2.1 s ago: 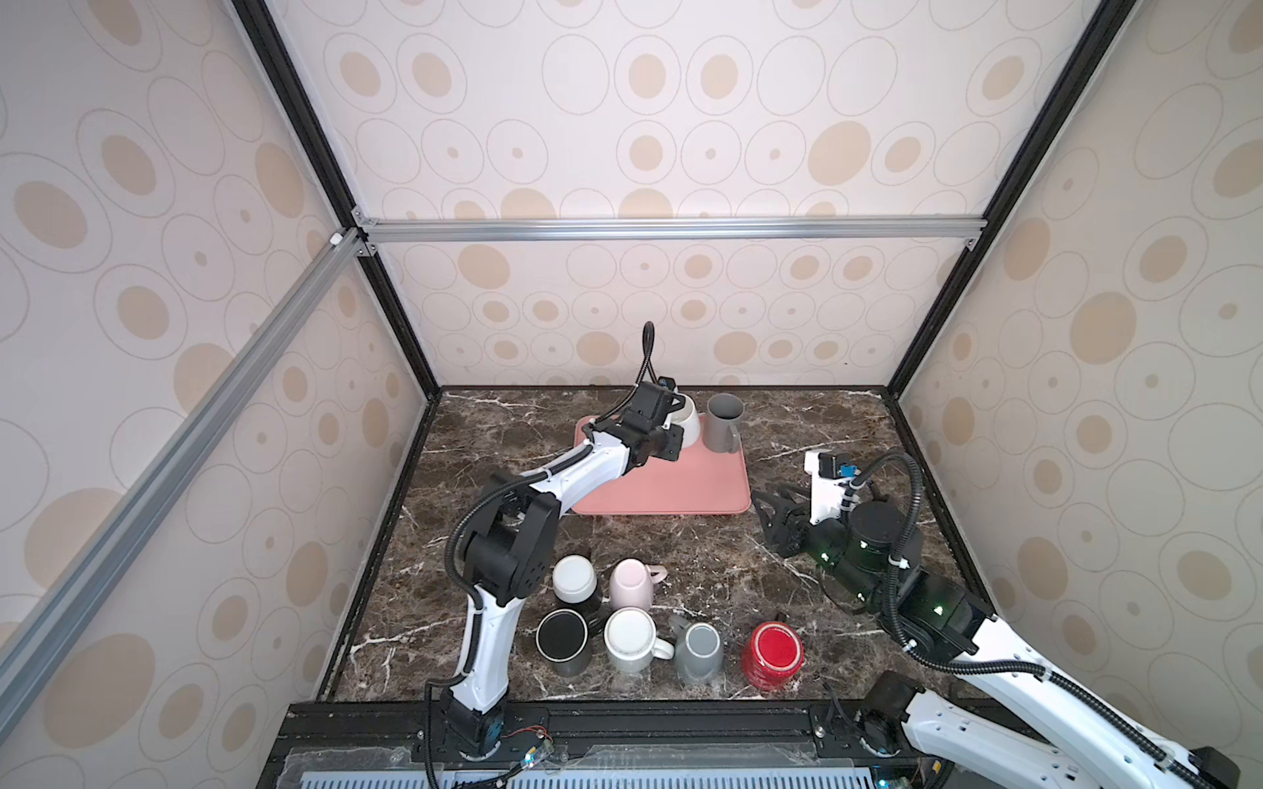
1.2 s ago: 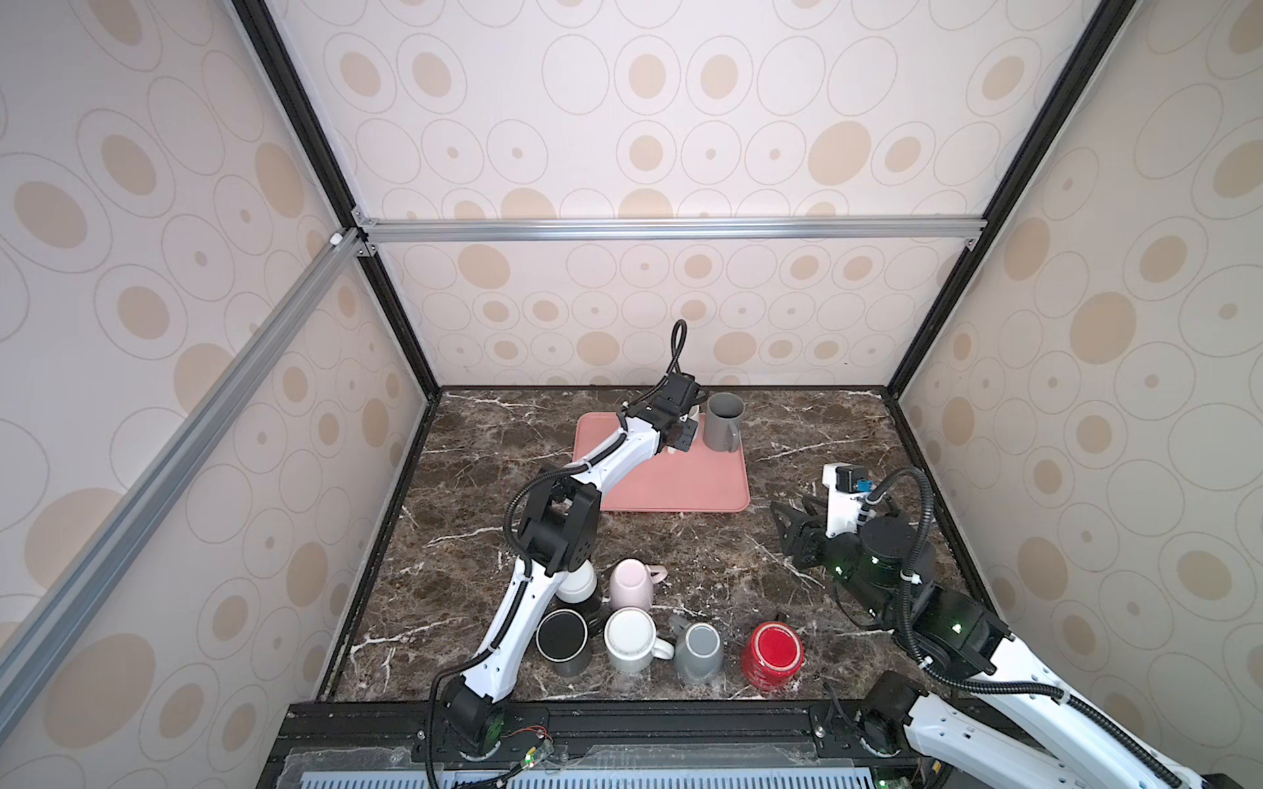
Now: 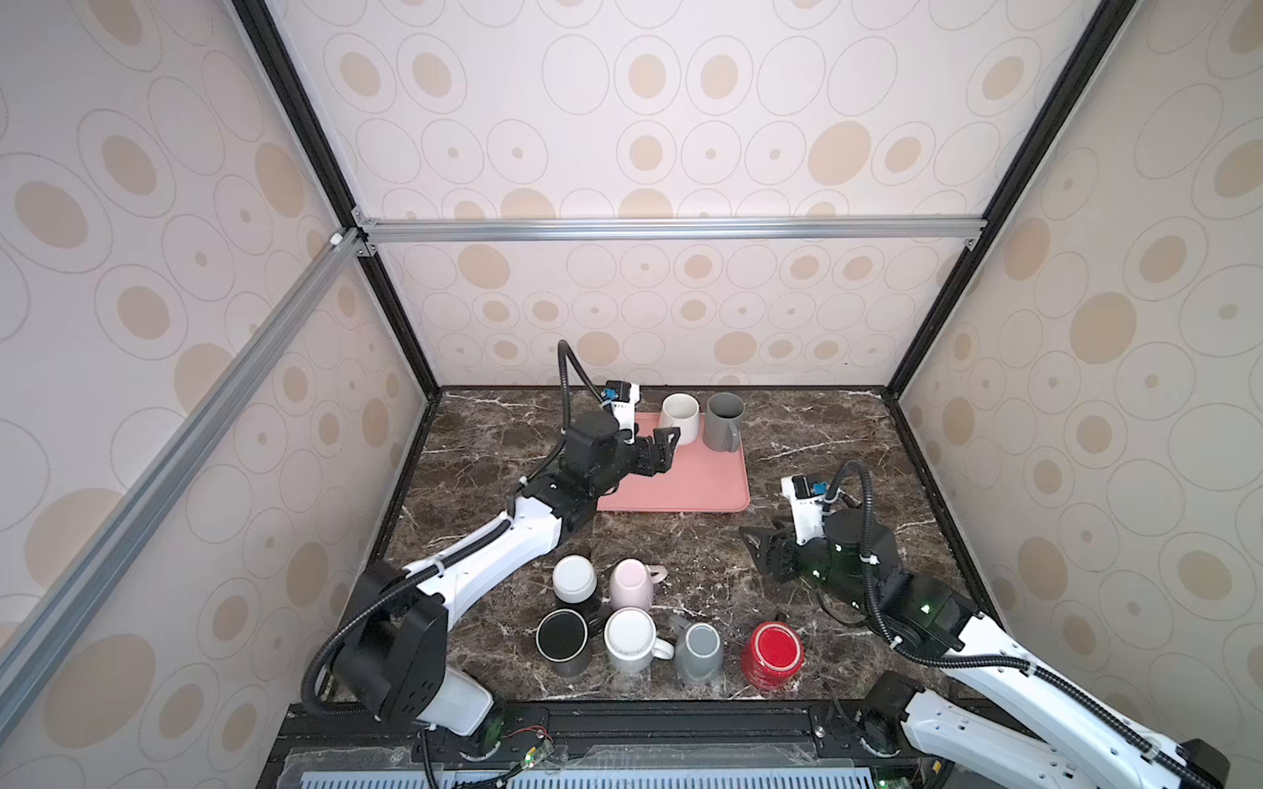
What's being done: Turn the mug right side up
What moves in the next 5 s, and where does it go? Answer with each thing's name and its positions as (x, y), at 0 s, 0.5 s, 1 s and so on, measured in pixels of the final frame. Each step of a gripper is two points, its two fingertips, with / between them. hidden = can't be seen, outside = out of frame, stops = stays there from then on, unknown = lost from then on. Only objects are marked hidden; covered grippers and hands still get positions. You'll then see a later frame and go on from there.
pale pink mug: (634, 586) (634, 586) (634, 586) (628, 580) (621, 572) (617, 569) (614, 566) (614, 566) (615, 562) (621, 554) (627, 552)
robot's left gripper: (641, 424)/(678, 429) (621, 445)/(661, 452) (610, 459)/(650, 466) (601, 465)/(643, 472) stops
robot's right gripper: (741, 529)/(771, 519) (699, 582)/(722, 566) (660, 599)/(678, 578) (640, 592)/(662, 560) (626, 585)/(647, 556) (618, 580)/(636, 549) (629, 575)/(641, 557) (632, 579)/(642, 564) (633, 571)/(637, 565) (640, 566)/(643, 561) (643, 568)/(651, 557)

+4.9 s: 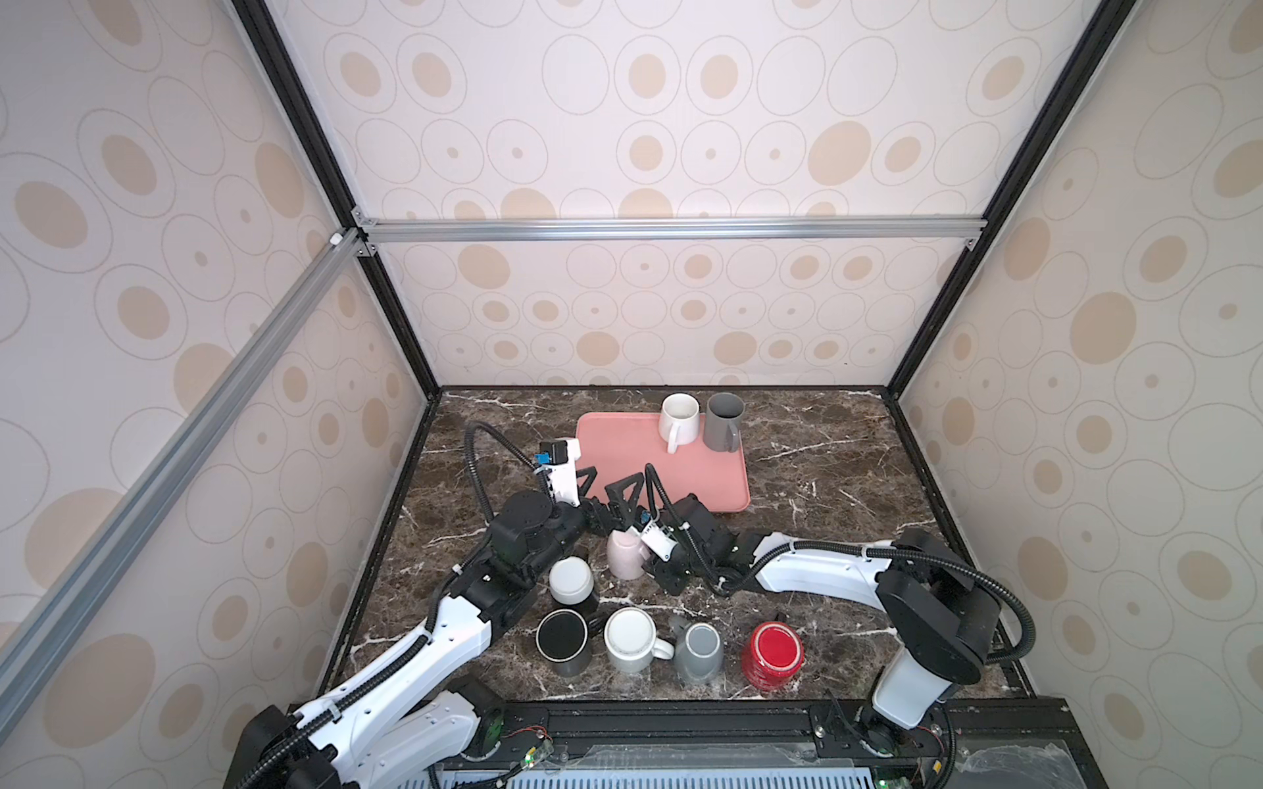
pale pink mug: (628, 552) (626, 552) (628, 552) (645, 538) (675, 479) (683, 418) (661, 420) (649, 426) (651, 426) (653, 400) (643, 396)
robot's left gripper: (599, 468)/(641, 475) (599, 469)/(642, 475) (599, 469)/(642, 475) (599, 468)/(642, 475) (604, 461)/(643, 471) (635, 464)/(654, 476) (643, 459)/(651, 472) (646, 460)/(651, 468) (647, 459)/(648, 461) (643, 428)/(648, 429) (631, 417)/(636, 417)
robot's right gripper: (644, 568)/(650, 558) (642, 568)/(650, 557) (643, 564)/(647, 560) (662, 561)/(666, 557) (685, 502)/(689, 499) (686, 449)/(689, 447) (668, 456)/(668, 453) (655, 462)/(656, 459) (654, 462)/(656, 455) (701, 471)/(716, 462) (727, 491)/(747, 484)

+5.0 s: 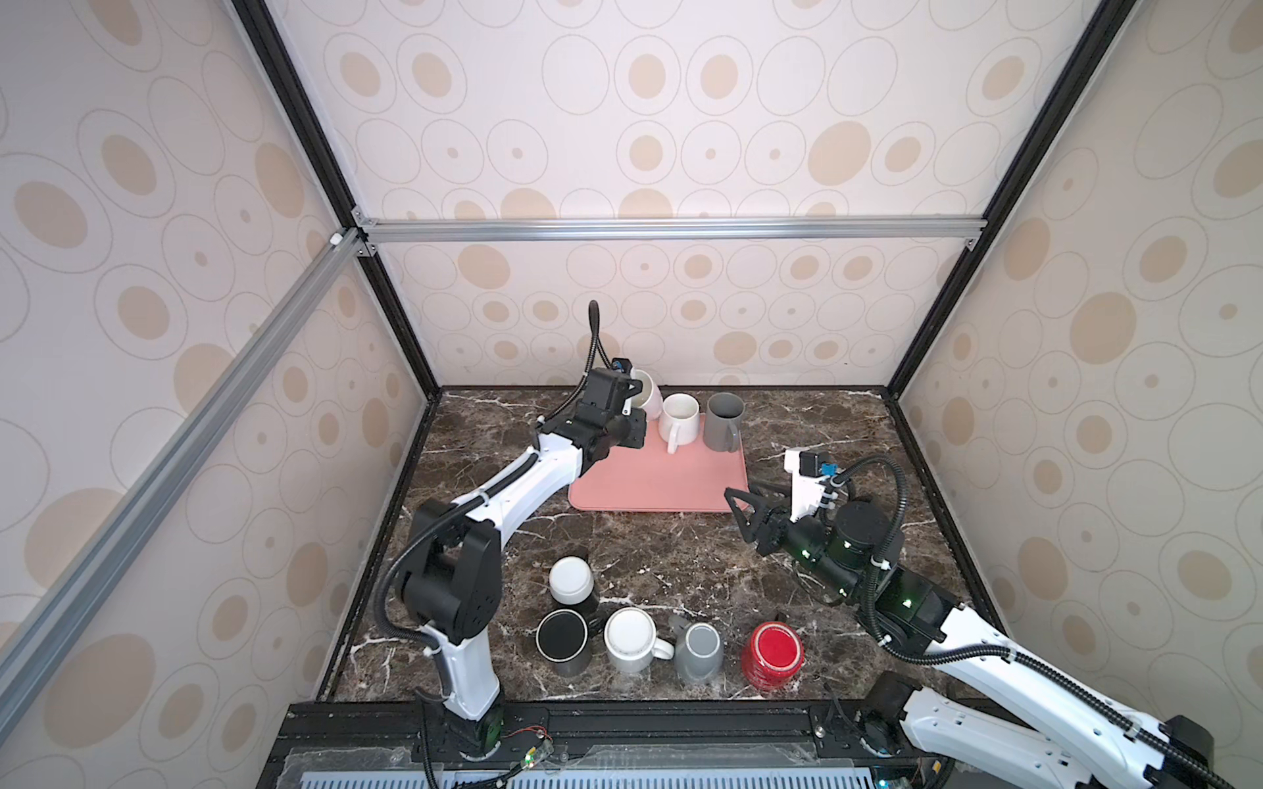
black mug with white base: (574, 590) (574, 590) (574, 590) (574, 590) (574, 590) (574, 590) (574, 590) (574, 590) (574, 590) (581, 583) (611, 574)
robot's left gripper: (631, 417)/(636, 417) (631, 429)/(636, 430) (629, 422)/(634, 423) (624, 420)/(637, 423) (614, 397)/(639, 400) (600, 424)/(635, 425) (570, 451)/(616, 452) (557, 464)/(603, 462) (530, 460)/(578, 453) stops
robot's right gripper: (727, 491)/(747, 484) (739, 495)/(760, 488) (740, 498)/(762, 491) (739, 498)/(766, 490) (736, 502)/(764, 493) (692, 535)/(716, 522) (628, 578)/(649, 556) (595, 597)/(618, 562) (555, 594)/(588, 556) (557, 584)/(587, 554) (590, 582)/(610, 553)

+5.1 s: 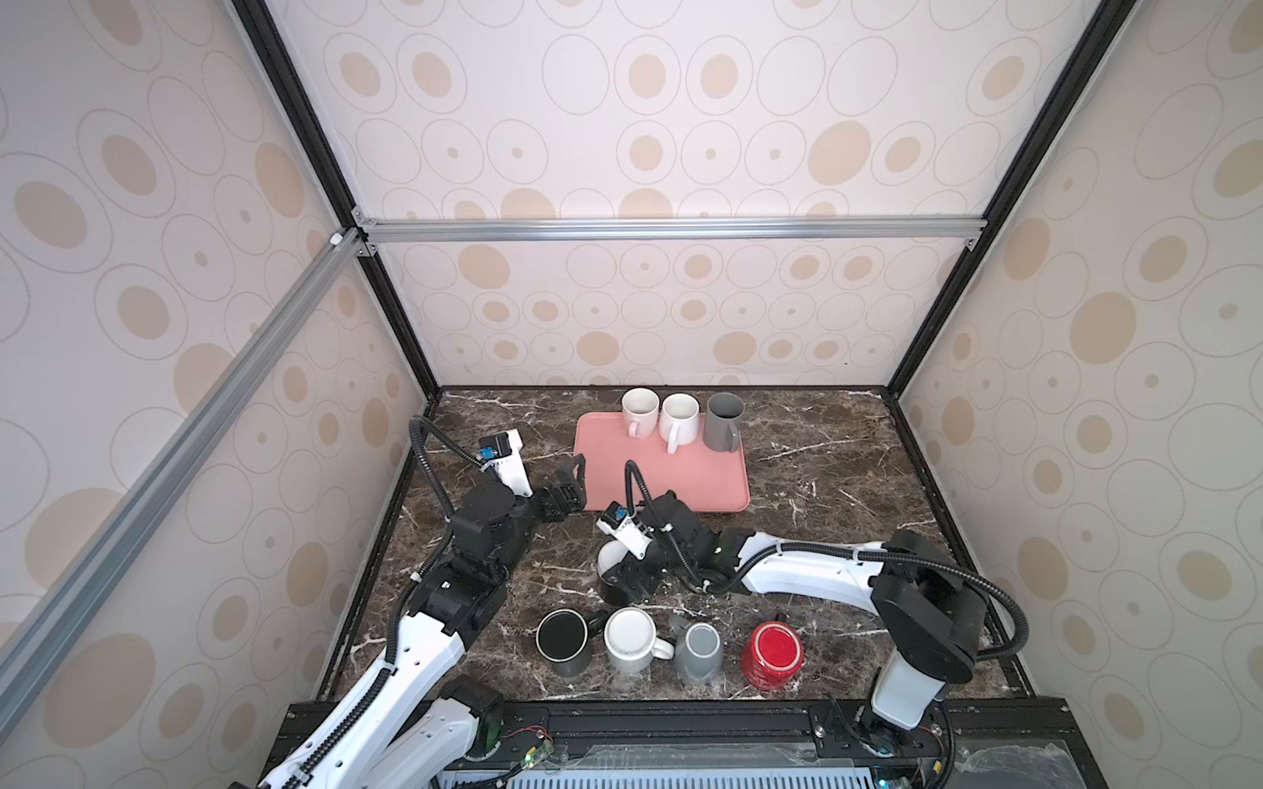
black mug with white base: (620, 572) (641, 572) (651, 558) (656, 548) (657, 546) (659, 546) (667, 546) (686, 546) (695, 540) stops
robot's left gripper: (530, 463)/(579, 455) (536, 464)/(584, 457) (543, 463)/(590, 459) (557, 469)/(603, 466) (561, 472)/(605, 470) (560, 473)/(604, 471) (570, 482)/(612, 481) (585, 485)/(626, 487) (640, 519)/(678, 535) (652, 507)/(683, 519) (663, 512)/(689, 521)
robot's right gripper: (605, 576)/(623, 547) (629, 581)/(648, 546) (649, 570)/(678, 540) (669, 558)/(704, 534) (627, 534)/(668, 514) (640, 540)/(669, 526) (663, 544)/(685, 522) (678, 561)/(708, 535) (704, 555)/(741, 540) (712, 537)/(750, 524) (733, 519)/(774, 508)

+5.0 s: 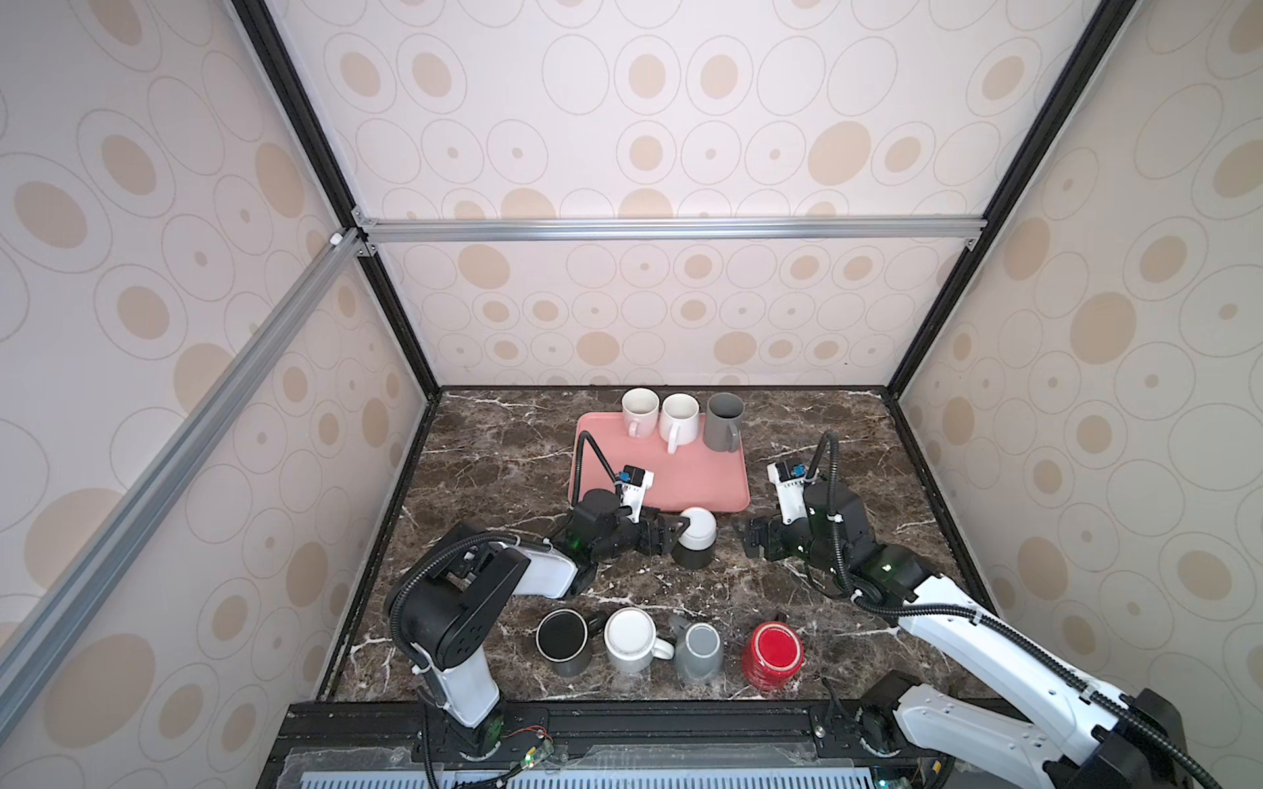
black mug with white base: (695, 538) (703, 546) (703, 546) (703, 546) (707, 544) (709, 542) (712, 535) (712, 535) (711, 535) (701, 524) (673, 473)
robot's left gripper: (663, 512)/(689, 521) (674, 540)/(696, 549) (661, 530)/(687, 542) (661, 535)/(686, 554) (679, 546)/(690, 556) (681, 542)/(694, 554) (690, 540)/(698, 547) (689, 535)/(698, 544) (690, 540)/(694, 545) (680, 543)/(684, 547) (653, 492)/(659, 495)
robot's right gripper: (733, 519)/(774, 508) (736, 518)/(778, 507) (734, 515)/(776, 506) (734, 517)/(775, 508) (739, 518)/(780, 510) (739, 518)/(780, 510) (738, 519)/(779, 511) (736, 521)/(776, 513) (735, 521)/(776, 514) (735, 518)/(774, 510) (718, 509)/(745, 494)

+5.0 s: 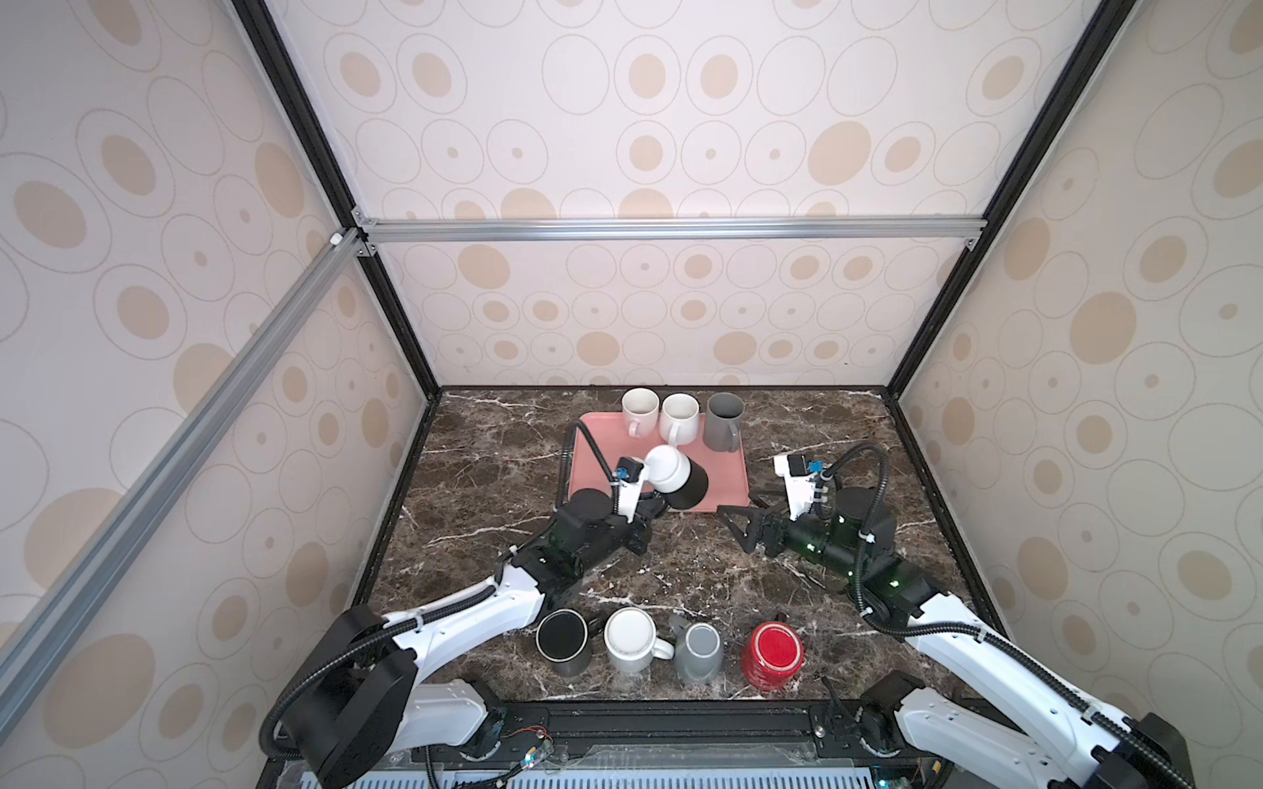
black mug with white base: (675, 475) (651, 447) (632, 433) (626, 436) (631, 440) (638, 452) (703, 460) (725, 468) stops
robot's left gripper: (657, 495)/(662, 498) (635, 469)/(639, 471) (625, 459)/(629, 462) (619, 463)/(623, 466) (584, 454)/(612, 469) (553, 463)/(593, 470) (549, 467)/(592, 472) (546, 468)/(590, 473) (546, 468)/(590, 473) (549, 470)/(592, 475) (532, 468)/(578, 470)
robot's right gripper: (720, 509)/(748, 494) (673, 513)/(683, 496) (645, 487)/(641, 470) (630, 477)/(630, 475) (642, 477)/(643, 475) (651, 479)/(655, 478) (720, 484)/(725, 482) (734, 492)/(739, 490) (740, 493)/(748, 491) (725, 475)/(759, 466) (657, 560)/(687, 524)

